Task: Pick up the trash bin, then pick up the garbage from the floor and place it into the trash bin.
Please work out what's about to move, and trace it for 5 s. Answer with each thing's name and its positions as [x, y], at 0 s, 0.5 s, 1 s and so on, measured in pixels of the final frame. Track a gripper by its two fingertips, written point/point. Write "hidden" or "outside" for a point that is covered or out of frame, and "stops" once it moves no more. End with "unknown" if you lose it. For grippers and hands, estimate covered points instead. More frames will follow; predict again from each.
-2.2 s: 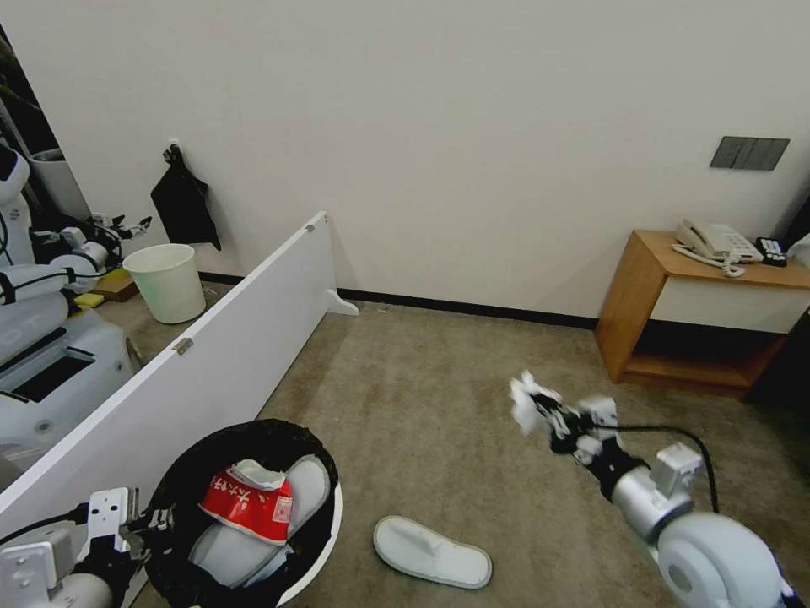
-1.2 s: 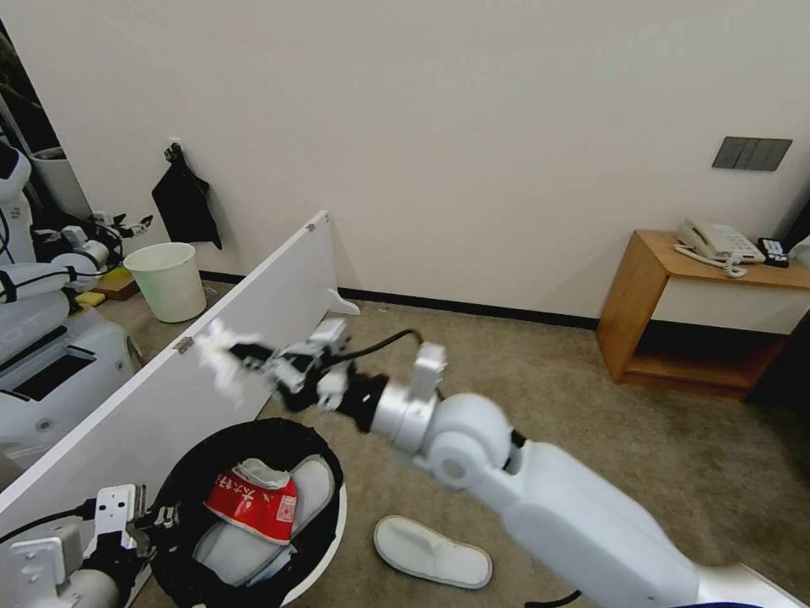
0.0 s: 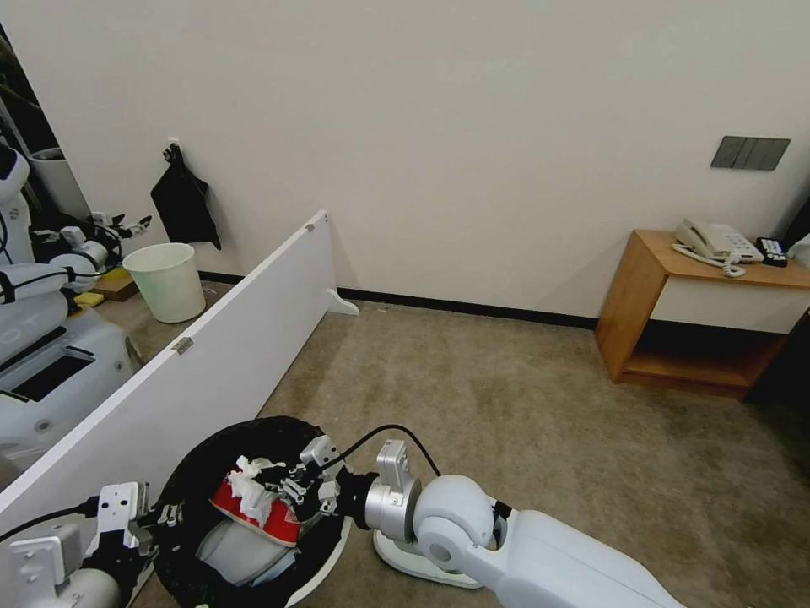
white trash bin with black liner: [252, 516] [253, 517] [250, 517] [246, 514] [234, 513] stops
crumpled white tissue: [251, 488] [251, 512] [250, 520] [248, 518] [235, 517] [235, 516] stops
robot's left gripper: [181, 494]/[183, 493] [183, 496]/[185, 495] [182, 497]/[184, 497] [172, 497]/[175, 496] [159, 498]/[161, 497] [160, 497]/[162, 496] stops
robot's right gripper: [259, 477]/[257, 479] [275, 460]/[247, 488] [286, 443]/[241, 493] [352, 353]/[307, 384] [442, 351]/[398, 363] [458, 421]/[420, 445] [458, 474]/[425, 504] [458, 491]/[427, 520] [452, 494]/[421, 522] [438, 502]/[408, 531] [452, 516]/[422, 545]

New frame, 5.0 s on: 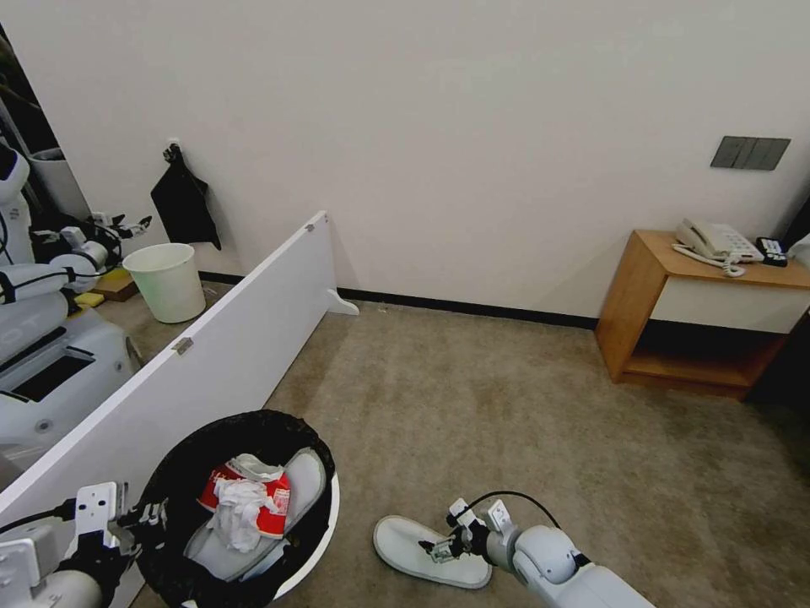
white trash bin with black liner: [239, 510] [239, 510] [240, 510] [240, 509] [240, 509] [240, 508] [241, 509] [243, 512] [246, 515] [248, 522] [249, 524]
crumpled white tissue: [240, 512] [241, 512] [241, 511] [242, 511] [242, 510] [242, 509] [242, 510] [245, 514] [248, 519] [251, 525] [251, 526]
white slipper: [432, 552] [432, 552] [432, 552] [432, 552] [428, 555] [429, 554] [433, 545] [430, 528] [427, 510] [423, 484] [421, 451]
robot's left gripper: [164, 493]/[166, 493] [165, 493]/[167, 493] [165, 491]/[167, 491] [165, 491]/[168, 490] [166, 490]/[168, 489] [167, 490]/[169, 489] [166, 489]/[169, 489] [169, 491]/[171, 490] [176, 498]/[178, 498] [177, 505]/[179, 504] [179, 505]/[181, 504]
robot's right gripper: [452, 516]/[422, 545] [445, 513]/[415, 541] [441, 521]/[412, 550] [437, 532]/[418, 551] [429, 538]/[426, 541] [429, 541]/[429, 541] [432, 517]/[432, 517] [430, 503]/[430, 503] [424, 489]/[424, 489] [422, 470]/[422, 470] [424, 429]/[423, 429]

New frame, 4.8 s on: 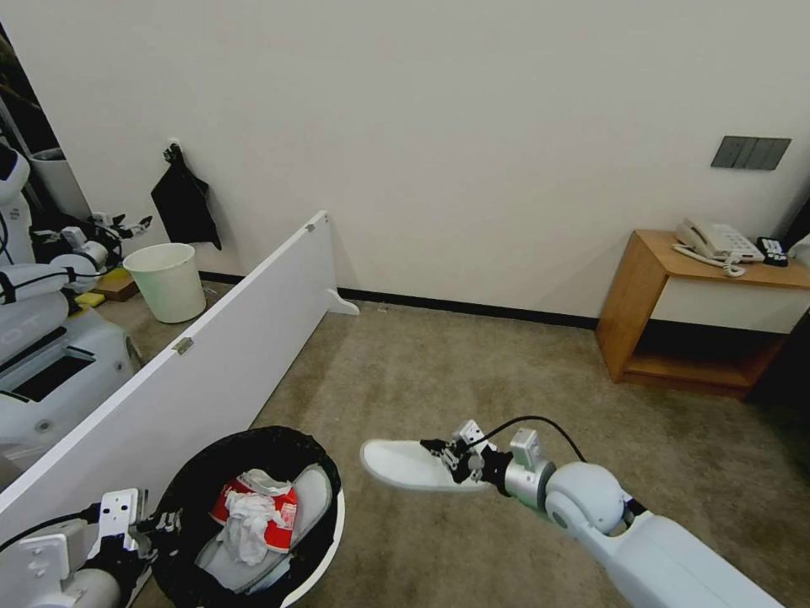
white slipper: [424, 466] [418, 434] [366, 426] [315, 417] [263, 408] [228, 452] [240, 479] [246, 487] [252, 495] [255, 500] [258, 505]
robot's right gripper: [425, 445]/[424, 445] [421, 411]/[421, 411] [398, 371]/[397, 371] [352, 353]/[352, 354] [294, 375]/[294, 375] [258, 413]/[258, 414] [262, 445]/[262, 446] [267, 463]/[267, 464] [266, 474]/[266, 474] [258, 481]/[258, 481] [261, 486]/[261, 486]

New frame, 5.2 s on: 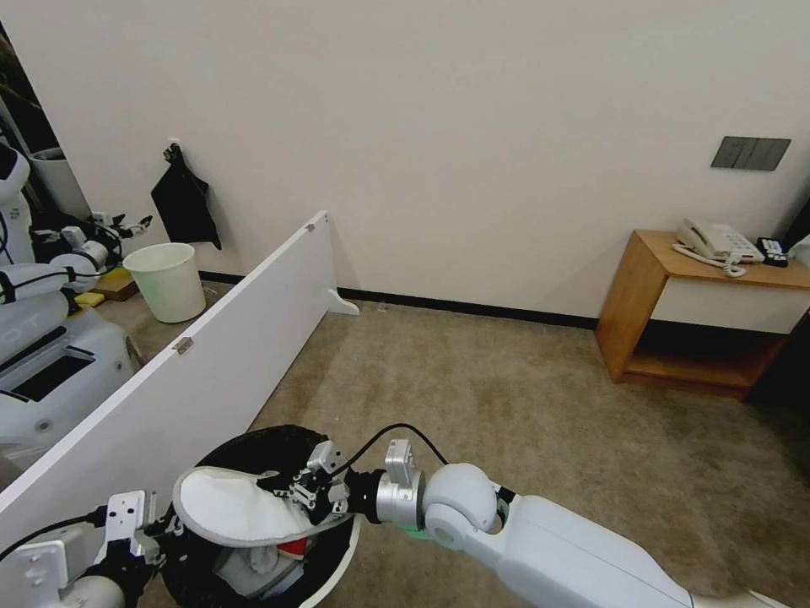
white slipper: [259, 507] [266, 513] [270, 519] [271, 521] [271, 523] [271, 517] [270, 506] [271, 501] [280, 523] [291, 554] [291, 554]
robot's right gripper: [263, 487]/[263, 487] [270, 493]/[270, 493] [275, 501]/[274, 502] [273, 501]/[273, 501] [277, 486]/[260, 512] [290, 469]/[255, 524] [296, 448]/[261, 501] [300, 437]/[264, 489] [294, 436]/[257, 487] [285, 451]/[249, 504] [296, 419]/[259, 467]

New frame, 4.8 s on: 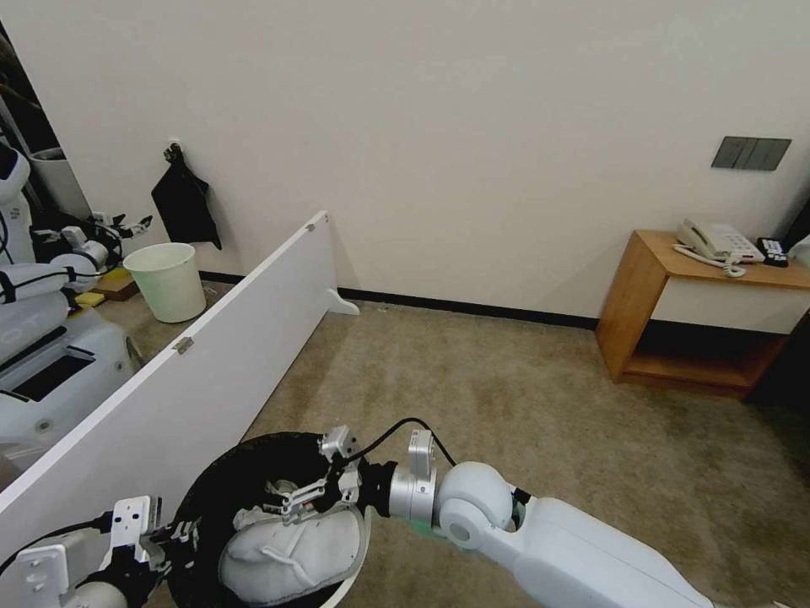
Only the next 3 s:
white trash bin with black liner: [268, 529] [267, 527] [270, 521] [273, 514] stops
crumpled white tissue: [261, 531] [259, 524] [261, 514] [263, 503] stops
white slipper: [291, 556] [290, 551] [292, 543] [294, 534] stops
robot's left gripper: [199, 513]/[201, 512] [198, 511]/[200, 510] [189, 501]/[191, 501] [202, 483]/[204, 483] stops
robot's right gripper: [285, 446]/[249, 499] [378, 354]/[338, 384] [503, 327]/[457, 341] [616, 376]/[550, 387] [630, 412]/[556, 421] [626, 405]/[553, 413] [616, 395]/[547, 403]

